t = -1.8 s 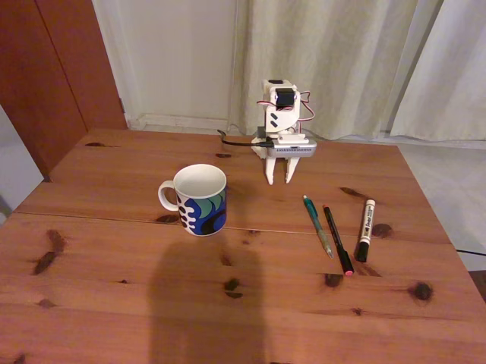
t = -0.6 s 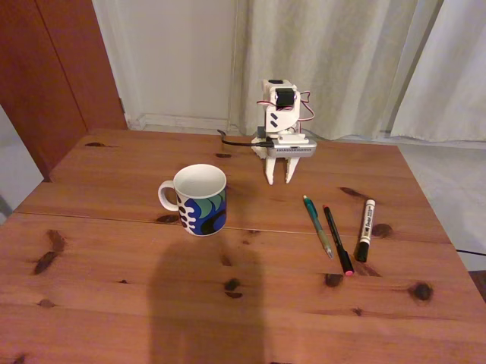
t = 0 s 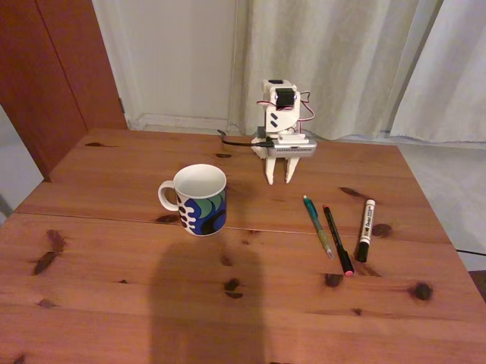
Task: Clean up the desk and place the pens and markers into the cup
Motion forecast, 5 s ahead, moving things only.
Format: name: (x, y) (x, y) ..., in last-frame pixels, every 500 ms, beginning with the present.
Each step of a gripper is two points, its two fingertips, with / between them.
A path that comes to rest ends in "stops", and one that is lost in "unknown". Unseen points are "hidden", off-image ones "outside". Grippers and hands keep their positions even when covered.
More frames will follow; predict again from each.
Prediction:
teal pen: (318, 226) (318, 226) (318, 226) (318, 226) (318, 226) (318, 226) (318, 226) (319, 227) (319, 226) (316, 214) (289, 187)
white marker with black cap: (366, 231) (366, 231) (366, 231) (366, 231) (366, 231) (366, 231) (366, 231) (366, 231) (378, 231) (393, 231) (406, 231)
gripper: (283, 183)/(274, 183) (283, 183)/(274, 183) (284, 173)/(274, 173) (297, 177)/(287, 179) (310, 189)/(301, 192) (320, 212)/(309, 214) (318, 214)/(308, 215) (329, 231)/(319, 233) (326, 231)/(324, 232) (314, 227)/(312, 228) (298, 193)/(294, 193)

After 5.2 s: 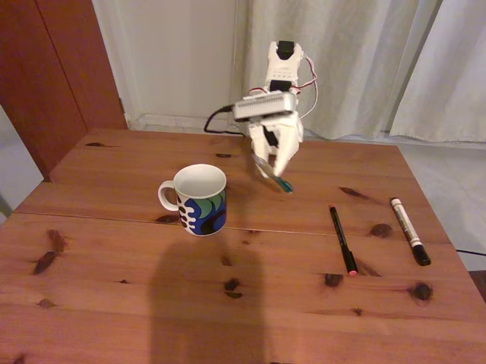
teal pen: (272, 174) (224, 152) (188, 152) (167, 156) (174, 169) (192, 177) (190, 187) stops
white marker with black cap: (410, 231) (421, 232) (409, 231) (411, 232) (417, 232) (415, 232) (410, 231) stops
gripper: (273, 176)/(270, 176) (220, 150)/(217, 150) (182, 156)/(180, 156) (152, 144)/(150, 144) (162, 168)/(161, 167) (162, 169)/(155, 166) (197, 188)/(186, 184) (235, 183)/(224, 180) (300, 183)/(287, 183) (326, 199)/(314, 200) (339, 212)/(327, 212)

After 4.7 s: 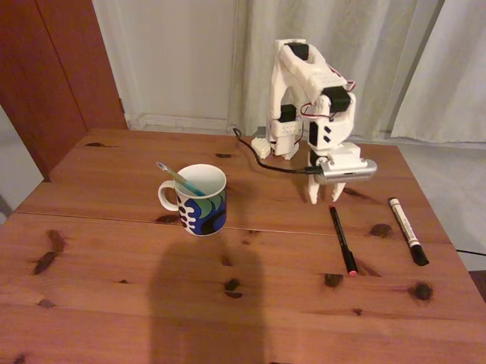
black pen with pink ends: (342, 241) (342, 241) (342, 241) (344, 241) (348, 242) (323, 219) (241, 160) (201, 143) (182, 145) (190, 166) (191, 182)
gripper: (331, 204)/(319, 205) (345, 214)/(333, 215) (346, 229)/(334, 229) (343, 231)/(331, 231) (347, 236)/(345, 236) (330, 231)/(327, 231) (251, 171)/(248, 171) (192, 131)/(190, 132) (183, 152)/(181, 152) (183, 167)/(179, 165) (194, 170)/(185, 168)

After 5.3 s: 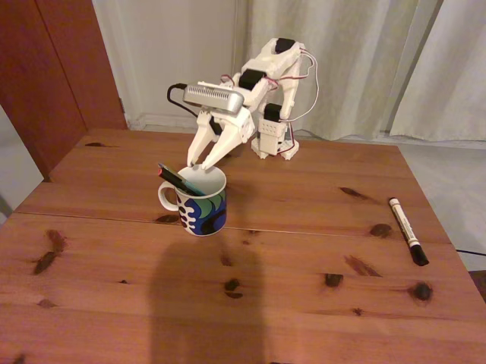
gripper: (199, 170)/(192, 168) (251, 178)/(243, 176) (319, 173)/(310, 174) (346, 197)/(337, 197) (367, 202)/(358, 202) (354, 203)/(346, 203) (350, 203)/(343, 203) (364, 203)/(356, 202) (384, 205)/(376, 203) (387, 190)/(379, 189) (413, 195)/(405, 196)

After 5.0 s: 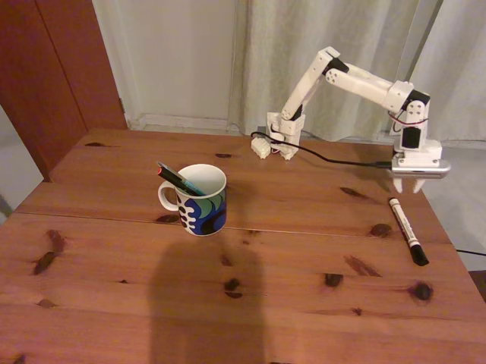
white marker with black cap: (408, 231) (408, 231) (408, 231) (408, 231) (408, 231) (415, 232) (427, 233) hidden hidden hidden hidden
gripper: (413, 195)/(405, 196) (437, 215)/(428, 216) (419, 217)/(410, 217) (398, 211)/(390, 210) (400, 209)/(392, 208) (402, 207)/(394, 206) (394, 212)/(382, 211) (394, 213)/(377, 211) (383, 206)/(366, 204) (343, 188)/(327, 186) (342, 189)/(327, 195)

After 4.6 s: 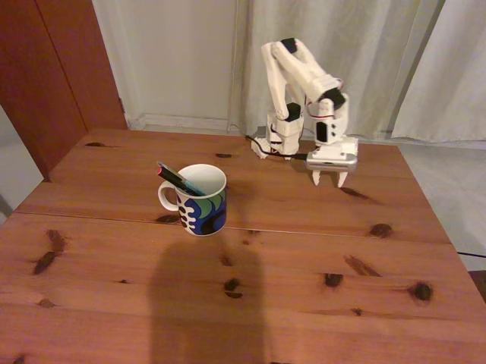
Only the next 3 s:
gripper: (339, 189)/(324, 188) (343, 185)/(328, 192) (295, 185)/(284, 188) (281, 188)/(267, 187) (279, 183)/(266, 183) (280, 182)/(280, 182) (280, 182)/(280, 182)

